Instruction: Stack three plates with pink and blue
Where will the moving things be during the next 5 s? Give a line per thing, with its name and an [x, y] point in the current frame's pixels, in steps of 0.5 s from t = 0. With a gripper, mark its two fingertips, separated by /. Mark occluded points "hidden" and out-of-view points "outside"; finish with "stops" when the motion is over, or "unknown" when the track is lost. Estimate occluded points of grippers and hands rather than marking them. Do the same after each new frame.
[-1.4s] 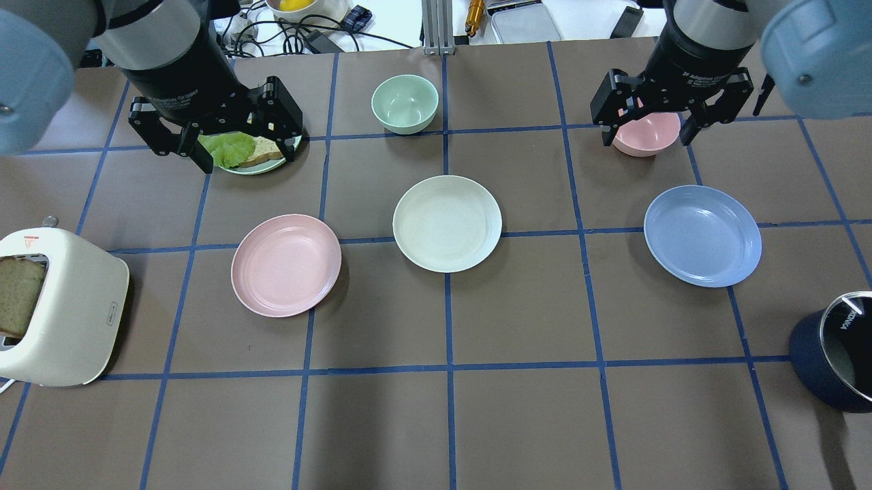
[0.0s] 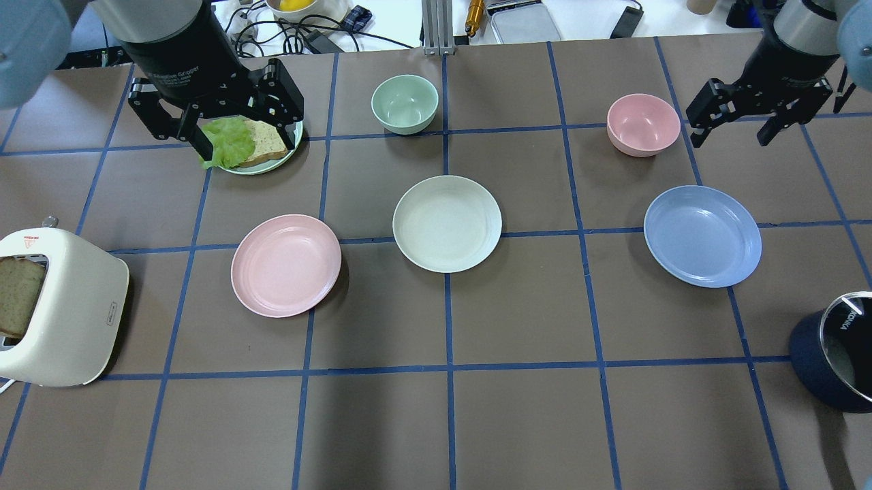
pink plate: [286, 265] [286, 265] [286, 265] [286, 265] [286, 265] [290, 257] [320, 227] [378, 207] [414, 216] [436, 221] [447, 223]
blue plate: [702, 235] [702, 235] [702, 235] [702, 235] [702, 235] [702, 235] [702, 235] [702, 235] [702, 232] [706, 223] [711, 214]
robot's left gripper: [215, 155]/[290, 145] [210, 160]/[284, 153] [261, 197]/[320, 193] [300, 246]/[347, 243] [323, 264]/[356, 263] [337, 257]/[340, 256] [371, 209]/[373, 209] [433, 186]/[436, 186] [471, 200]/[473, 199] [489, 203]/[492, 203] [485, 200]/[505, 198]
robot's right gripper: [694, 144]/[756, 142] [726, 164]/[779, 162] [745, 193]/[794, 196] [735, 220]/[780, 226] [735, 233]/[775, 240] [740, 238]/[766, 243] [742, 240]/[760, 243] [743, 241]/[757, 243] [751, 239]/[753, 239] [757, 225]/[760, 226] [765, 215]/[768, 216]

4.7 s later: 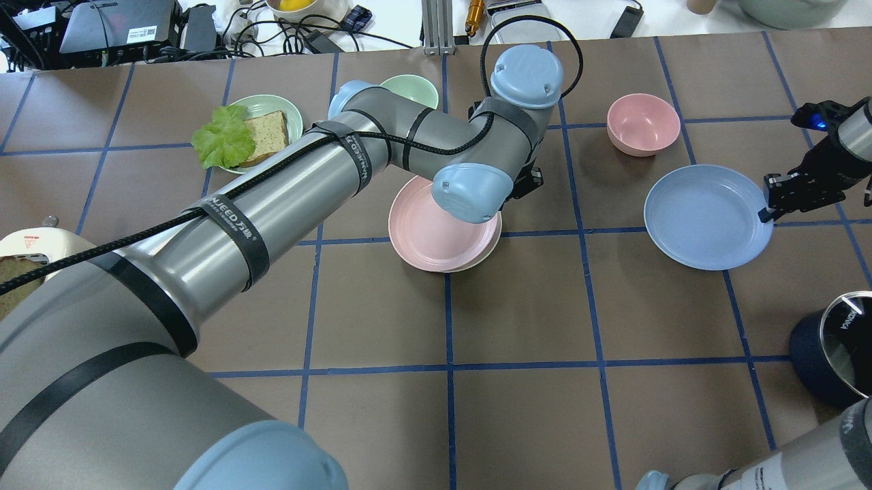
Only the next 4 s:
blue plate: [708, 218] [707, 212] [649, 195] [557, 185] [469, 192] [450, 207] [448, 219] stops
robot's left gripper: [492, 205]/[496, 205] [472, 191]/[510, 186] [404, 171]/[465, 172] [312, 145]/[381, 140] [258, 133]/[330, 123] [245, 129]/[317, 119] stops
robot's right gripper: [762, 219]/[765, 220] [764, 214]/[767, 214] [713, 197]/[716, 198] [594, 191]/[596, 192] [519, 205]/[521, 205] [500, 219]/[502, 220] [498, 218]/[513, 223] [526, 154]/[574, 165] [564, 118]/[627, 120]

